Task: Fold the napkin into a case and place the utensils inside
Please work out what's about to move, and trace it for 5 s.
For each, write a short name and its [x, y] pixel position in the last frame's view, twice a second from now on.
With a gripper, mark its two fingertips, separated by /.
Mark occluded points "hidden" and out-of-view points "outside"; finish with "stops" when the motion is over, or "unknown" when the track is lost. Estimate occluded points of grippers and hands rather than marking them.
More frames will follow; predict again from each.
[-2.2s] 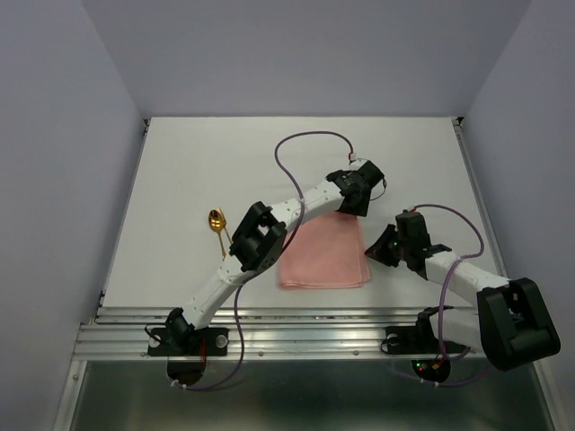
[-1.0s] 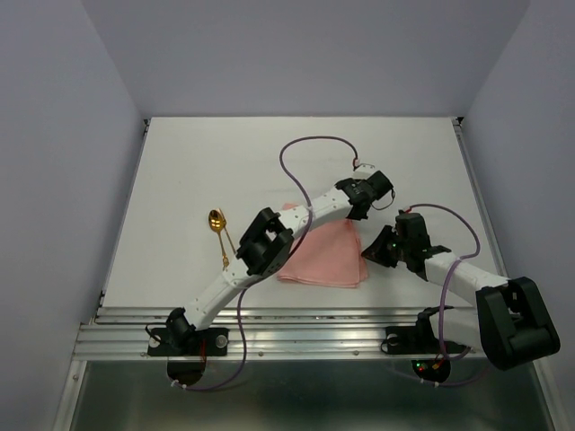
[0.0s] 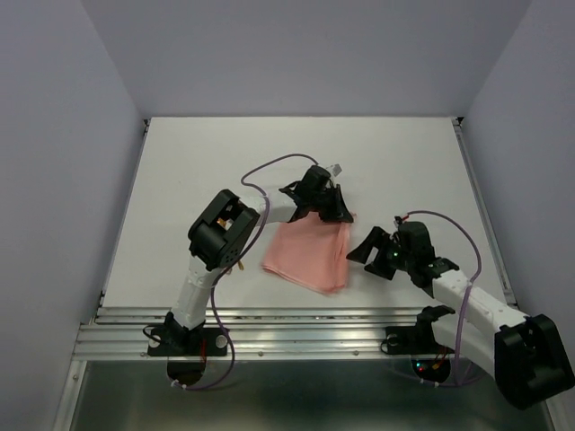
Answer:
pink napkin: [312, 249] [313, 246] [316, 242] [323, 236] [324, 237] [315, 244] [310, 247] [308, 249] [306, 251] stops
robot's left gripper: [352, 220]/[352, 220] [355, 216]/[355, 216] [350, 210]/[350, 210] [353, 197]/[353, 197] [347, 203]/[347, 203] [340, 207]/[340, 207] [339, 211]/[339, 211] [338, 216]/[338, 216] stops
robot's right gripper: [345, 256]/[362, 267] [321, 261]/[335, 267] [342, 255]/[342, 255] [360, 243]/[360, 243] [353, 243]/[358, 242] [329, 246]/[340, 246] [321, 253]/[331, 253] [330, 230]/[342, 233] [341, 243]/[341, 243] [329, 243]/[329, 243] [328, 242]/[328, 242]

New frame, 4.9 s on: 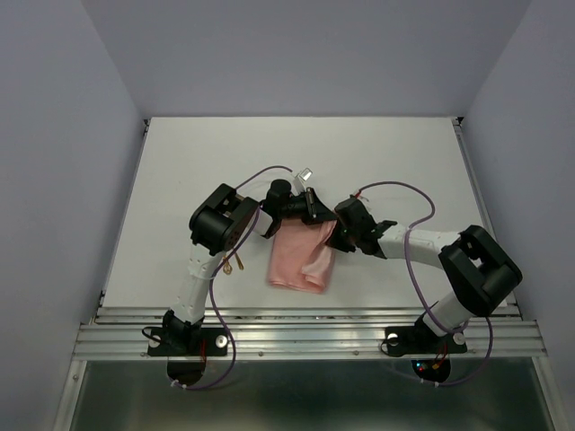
robot's left gripper: [337, 217]/[337, 217] [335, 212]/[340, 210] [322, 195]/[331, 192] [306, 212]/[306, 212] [304, 221]/[304, 221] stops
robot's right gripper: [328, 241]/[328, 241] [326, 242]/[326, 242] [326, 242]/[326, 242] [325, 242]/[325, 242] [331, 241]/[332, 242] [330, 226]/[337, 228] [326, 217]/[339, 221] [326, 216]/[338, 219] [328, 216]/[338, 217] [331, 219]/[331, 219] [326, 221]/[326, 221]

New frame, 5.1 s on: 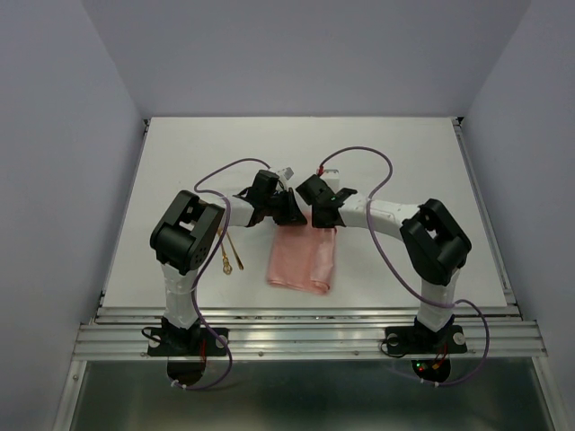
robot's left gripper: [306, 221]/[306, 221] [306, 221]/[306, 221] [302, 220]/[302, 220] [301, 217]/[302, 217] [303, 218]/[304, 218] [304, 217]/[305, 217] [299, 217]/[301, 216] [282, 221]/[285, 221] [298, 237]/[299, 237] [307, 257]/[307, 257] [309, 259]/[309, 259]
robot's right gripper: [324, 221]/[324, 221] [322, 223]/[322, 223] [320, 222]/[320, 222] [316, 222]/[316, 222] [315, 223]/[315, 223] [314, 223]/[314, 223] [313, 223]/[313, 223] [312, 222]/[312, 222] [310, 222]/[310, 222] [310, 222]/[310, 222] [302, 219]/[322, 220]

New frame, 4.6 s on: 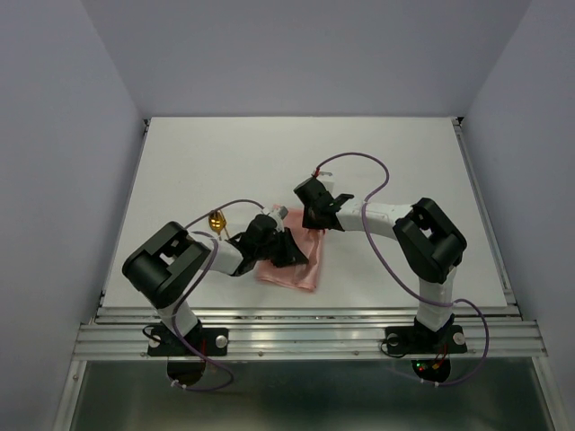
robot's left gripper: [307, 259]/[307, 259] [309, 259]/[309, 259] [310, 259]/[310, 259] [310, 259]/[310, 259] [310, 260]/[310, 260] [310, 260]/[310, 260] [306, 255]/[306, 255] [301, 203]/[301, 203] [308, 214]/[308, 214] [306, 214]/[306, 214] [304, 210]/[304, 210]
robot's right gripper: [309, 222]/[309, 222] [304, 213]/[324, 214] [335, 213]/[335, 213] [326, 214]/[326, 214] [320, 217]/[320, 217] [316, 216]/[316, 216] stops

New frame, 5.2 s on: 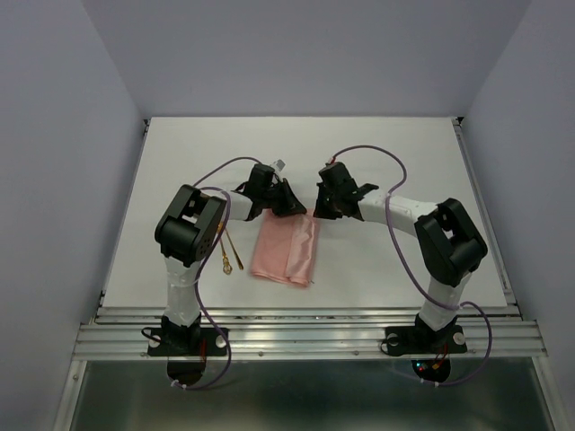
robot's right gripper: [315, 214]/[315, 214] [314, 219]/[314, 219] [306, 239]/[306, 239] [299, 255]/[299, 255] [297, 271]/[297, 271] [322, 238]/[322, 238] [313, 235]/[313, 235] [307, 235]/[307, 235] [307, 243]/[307, 243] [300, 259]/[300, 259] [293, 270]/[293, 270]

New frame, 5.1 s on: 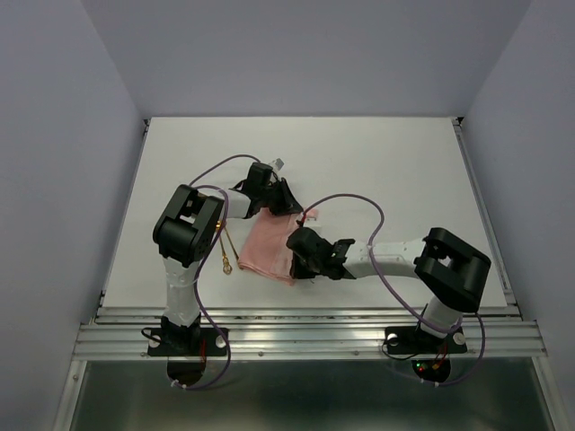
pink napkin: [277, 243] [277, 243] [276, 243] [283, 246] [301, 250] [306, 252] [307, 252] [307, 252] [307, 249] stops
robot's left gripper: [301, 210]/[301, 210] [302, 210]/[302, 210] [302, 210]/[302, 210] [303, 210]/[304, 210] [314, 222]/[317, 221] [316, 210]/[318, 210] [322, 204]/[322, 204] [315, 215]/[315, 215] [307, 212]/[307, 212] [300, 209]/[300, 209] [294, 211]/[294, 211]
robot's right gripper: [291, 271]/[291, 271] [291, 268]/[291, 268] [287, 276]/[287, 276] [297, 278]/[297, 278] [339, 277]/[339, 277] [345, 277]/[345, 277] [346, 277]/[346, 277] [345, 275]/[345, 275] [351, 267]/[353, 267] [345, 266]/[346, 266] [354, 260]/[355, 260]

